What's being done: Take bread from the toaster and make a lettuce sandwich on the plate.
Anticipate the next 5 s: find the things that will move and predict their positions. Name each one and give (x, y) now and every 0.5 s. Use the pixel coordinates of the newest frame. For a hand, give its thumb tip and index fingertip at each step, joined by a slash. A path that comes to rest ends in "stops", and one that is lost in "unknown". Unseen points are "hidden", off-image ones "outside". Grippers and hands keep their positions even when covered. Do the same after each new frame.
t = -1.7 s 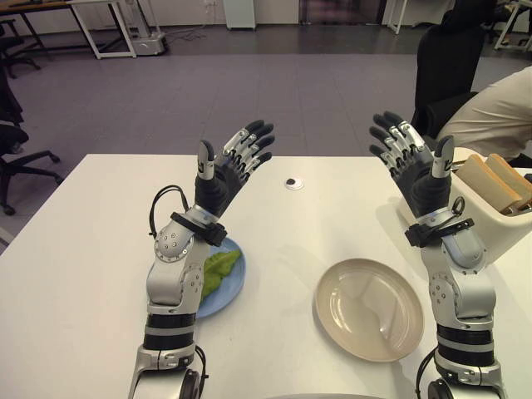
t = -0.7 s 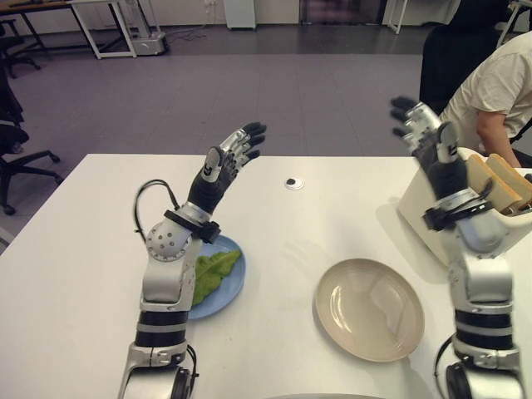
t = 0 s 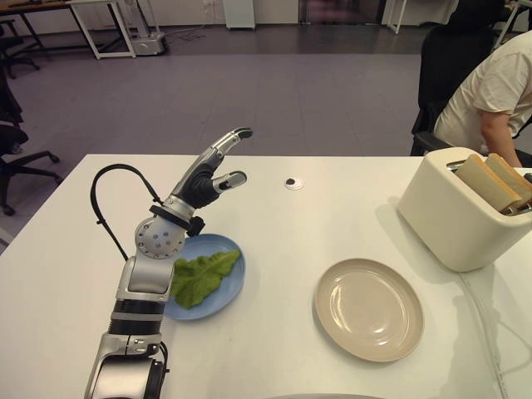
white bread slice: (509, 183) (510, 182) (511, 182) (512, 181) (458, 222) (403, 264) (370, 297) (369, 306) stops
left robot hand: (244, 177)/(251, 131) (243, 176)/(251, 132) (242, 175)/(250, 132) (241, 175)/(249, 133) (240, 173)/(249, 132) (239, 171)/(248, 132) (238, 170)/(248, 131) (233, 189)/(235, 151) (207, 241)/(200, 206) (192, 278)/(184, 242) (193, 294)/(186, 257)
right robot hand: outside outside outside (505, 174)/(516, 158) (449, 207)/(455, 195) (394, 240)/(395, 232) (361, 268)/(354, 258) (371, 252)/(355, 238) (382, 233)/(363, 219) (385, 232)/(365, 216) (384, 233)/(362, 214)

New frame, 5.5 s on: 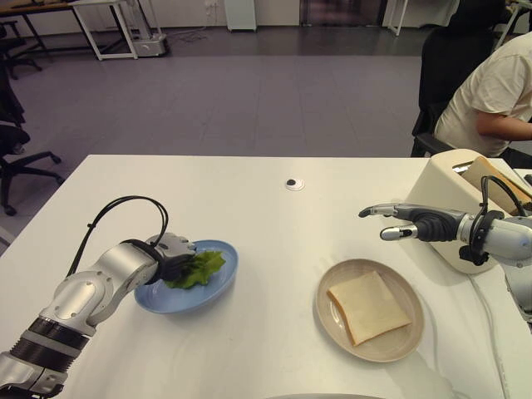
white bread slice: (494, 190) (494, 190) (494, 190) (494, 190) (494, 190) (494, 190) (494, 190) (493, 189) (494, 158) (464, 187) (426, 232)
green lettuce leaf: (194, 269) (244, 286) (307, 303) (357, 308) (373, 300) stops
blue plate: (186, 277) (207, 288) stops
left robot hand: (188, 271)/(195, 252) (227, 273)/(244, 256) (285, 286)/(311, 268) (332, 289)/(362, 272) (357, 296)/(376, 271) (336, 224)/(344, 188) (286, 176)/(288, 138) (274, 178)/(275, 142) (277, 181)/(277, 145) stops
right robot hand: (382, 235)/(360, 214) (385, 229)/(367, 209) (390, 216)/(377, 197) (392, 210)/(382, 191) (389, 216)/(380, 196) (430, 179)/(445, 142) (469, 179)/(503, 147) (478, 188)/(504, 165) (488, 147)/(504, 126) (458, 170)/(465, 151) (419, 211)/(416, 196)

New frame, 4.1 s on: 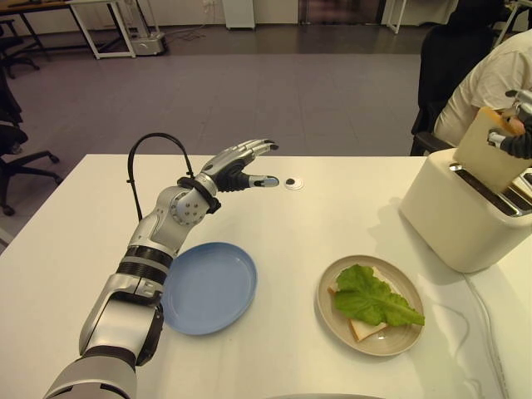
white bread slice: (370, 303) (370, 303) (370, 303) (370, 303) (371, 309) (372, 313) (372, 313) (372, 313) (364, 288) (341, 236) (327, 215)
white bread slice: (494, 150) (456, 196) (419, 241) (382, 286) (380, 291) (378, 295) (378, 295) (378, 295) (367, 272) (340, 224) (323, 204)
green lettuce leaf: (375, 299) (375, 300) (375, 300) (375, 300) (376, 304) (377, 307) (377, 307) (377, 307) (366, 283) (339, 233) (324, 213)
beige plate: (371, 306) (371, 306) (371, 306) (371, 306) (373, 311) (374, 314) (374, 314) (374, 314) (365, 288) (342, 236) (327, 215)
left robot hand: (278, 182)/(278, 146) (279, 182)/(279, 147) (280, 183)/(280, 148) (282, 183)/(282, 149) (284, 183)/(285, 148) (288, 218)/(290, 190) (296, 378)/(302, 382) (293, 358)/(301, 363) (295, 318)/(304, 322) (299, 265)/(306, 267) (283, 230)/(293, 227)
right robot hand: (490, 137)/(504, 116) (450, 178)/(455, 160) (411, 219)/(407, 205) (372, 260)/(358, 249) (373, 238)/(355, 236) (382, 255)/(362, 258) (425, 385)/(419, 390) (434, 382)/(428, 387) (419, 351)/(413, 355) (378, 284)/(372, 286) (375, 233)/(363, 227)

